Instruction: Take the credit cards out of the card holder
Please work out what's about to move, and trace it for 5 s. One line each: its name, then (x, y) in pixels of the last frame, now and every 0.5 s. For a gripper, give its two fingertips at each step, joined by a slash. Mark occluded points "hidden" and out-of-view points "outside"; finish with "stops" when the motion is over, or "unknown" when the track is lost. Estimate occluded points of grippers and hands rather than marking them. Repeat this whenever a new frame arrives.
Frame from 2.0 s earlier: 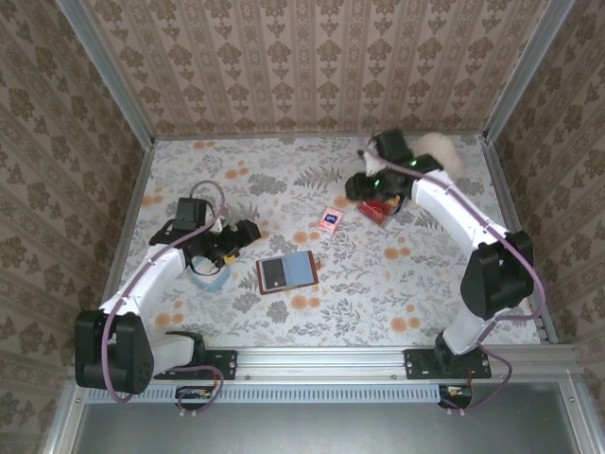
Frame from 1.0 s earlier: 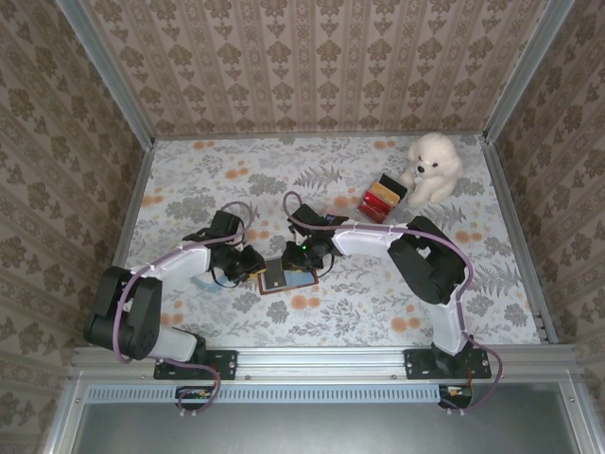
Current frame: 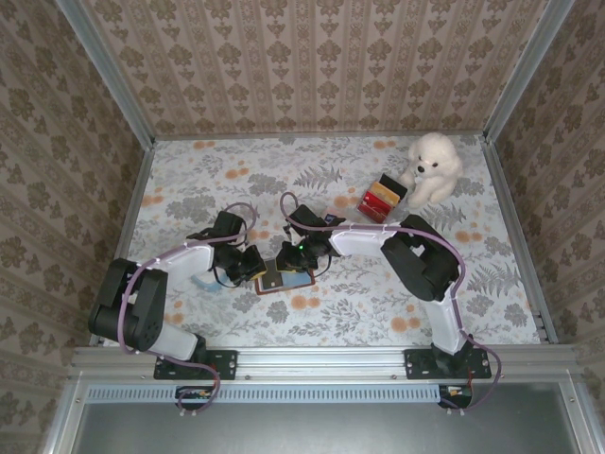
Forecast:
black credit card: (271, 274) (272, 275) (274, 276) (276, 276) (277, 276) (278, 272) (283, 257) (289, 243) (291, 227) (285, 212) (285, 203)
robot's left gripper: (262, 273)/(263, 272) (262, 273)/(263, 272) (261, 268)/(265, 264) (263, 274)/(265, 273) (264, 275)/(264, 275) (264, 275)/(264, 275) (264, 274)/(264, 274) (260, 257)/(273, 247) (269, 226)/(280, 212) (278, 204)/(279, 202) (278, 194)/(278, 194)
robot's right gripper: (279, 269)/(283, 270) (279, 270)/(280, 270) (282, 271)/(283, 271) (284, 272)/(285, 272) (284, 269)/(288, 270) (282, 271)/(287, 272) (288, 268)/(289, 268) (307, 252)/(307, 252) (300, 222)/(300, 223) (294, 207)/(294, 207) (287, 193)/(287, 198)

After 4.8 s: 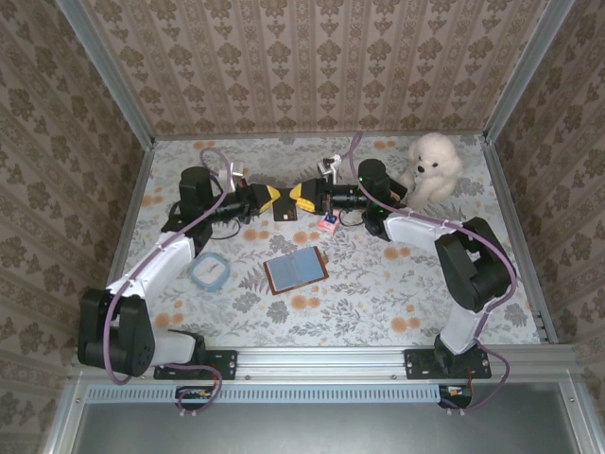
black credit card: (285, 204) (285, 201) (334, 183) (376, 167) (393, 168) (394, 172) (395, 177) (395, 181) (396, 182) hidden (396, 182)
robot's left gripper: (278, 195)/(278, 195) (277, 193)/(278, 192) (245, 219)/(261, 202) (223, 234)/(249, 218) (218, 238)/(246, 224) (222, 245)/(249, 230) (224, 246)/(250, 231) (224, 247)/(251, 231) (231, 249)/(258, 233) (244, 258)/(270, 244) (267, 268)/(280, 260)
robot's right gripper: (290, 195)/(291, 199) (287, 194)/(287, 195) (337, 168)/(338, 168) (376, 163)/(377, 162) (389, 166)/(389, 166) (387, 172)/(387, 172) (388, 181)/(389, 180) (388, 182)/(392, 177) (374, 161)/(391, 150) (347, 192)/(366, 192) (303, 244)/(319, 244)

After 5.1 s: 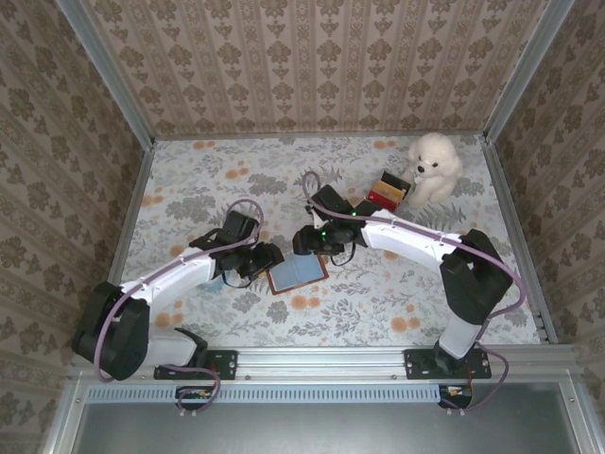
robot's left gripper: (268, 269)/(280, 261) (270, 278)/(279, 273) (271, 280)/(277, 276) (272, 269)/(278, 265) (271, 275)/(278, 271) (270, 278)/(278, 273) (274, 276)/(277, 275) (277, 273)/(278, 273) (278, 266)/(285, 262) stops
robot's right gripper: (298, 249)/(314, 249) (295, 259)/(309, 260) (298, 263)/(312, 264) stops

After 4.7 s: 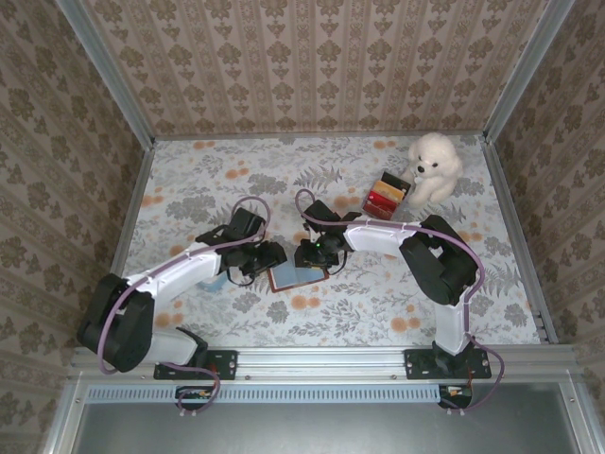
brown card holder with clear sleeves: (297, 270) (297, 270) (297, 270) (297, 270) (297, 270) (298, 272) (295, 273) (283, 270) (284, 271) (289, 273) (293, 276)
robot's left gripper: (268, 267)/(282, 260) (271, 272)/(284, 265) (272, 273)/(284, 267) (280, 268)/(291, 262) (283, 265)/(292, 259) (277, 271)/(286, 266) (277, 270)/(277, 270) (271, 261)/(271, 261) (299, 268)/(303, 268) (303, 263)/(324, 259) (260, 259)/(277, 249)
robot's right gripper: (299, 266)/(310, 267) (299, 266)/(310, 267) (299, 266)/(309, 267) (299, 266)/(309, 267) (299, 265)/(309, 267) (301, 273)/(311, 276) (305, 260)/(320, 263) (331, 242)/(353, 247) (348, 246)/(370, 252) (352, 249)/(373, 256) (297, 266)/(312, 268)

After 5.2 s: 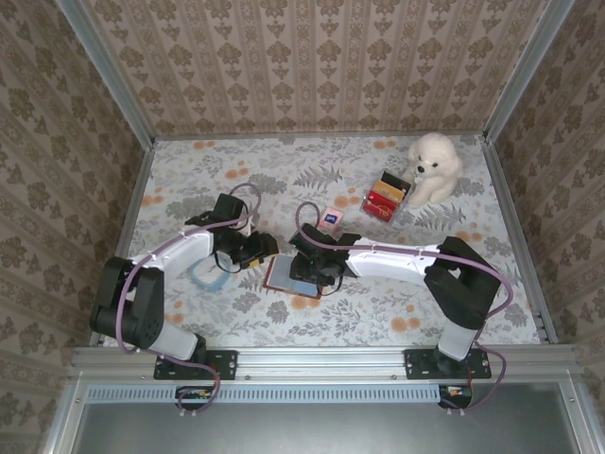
robot's left gripper: (263, 261)/(276, 254) (271, 265)/(277, 262) (272, 268)/(280, 265) (277, 267)/(281, 265) (283, 264)/(286, 262) (292, 271)/(301, 268) (301, 269)/(313, 264) (306, 268)/(318, 263) (297, 259)/(307, 255) (297, 259)/(303, 256) (298, 266)/(305, 264)
robot's right gripper: (296, 273)/(310, 277) (303, 274)/(317, 278) (303, 274)/(316, 278) (302, 273)/(315, 277) (301, 263)/(313, 267) (317, 253)/(328, 259) (330, 252)/(342, 258) (331, 252)/(343, 258) (331, 253)/(342, 259) (314, 265)/(321, 268) (318, 272)/(326, 274)

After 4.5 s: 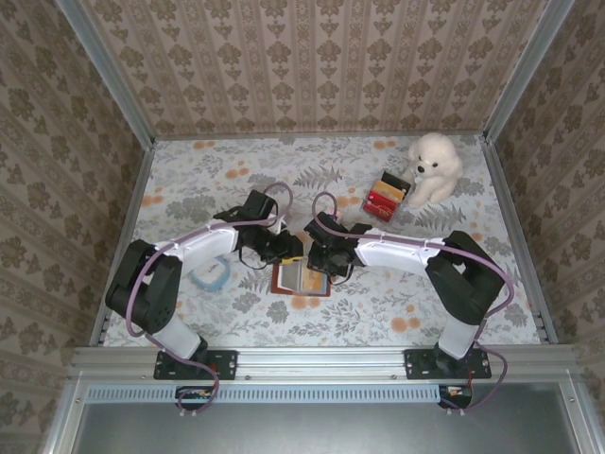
gold credit card: (311, 276) (310, 277) (309, 277) (307, 277) (304, 275) (299, 274) (296, 274) (295, 274) (295, 274) (292, 275) (285, 268)
robot's left gripper: (297, 259)/(303, 256) (298, 266)/(305, 264) (293, 276)/(299, 274) (296, 276)/(299, 274) (296, 274)/(297, 274) (288, 272)/(288, 272) (287, 273)/(287, 273) (286, 274)/(286, 274) (275, 273)/(282, 269) (280, 273)/(285, 270) (277, 270)/(277, 270)
robot's right gripper: (314, 265)/(321, 267) (318, 272)/(326, 274) (319, 273)/(323, 275) (318, 274)/(321, 275) (317, 274)/(321, 275) (315, 272)/(319, 273) (305, 268)/(312, 269) (305, 265)/(311, 266) (300, 273)/(306, 274) stops

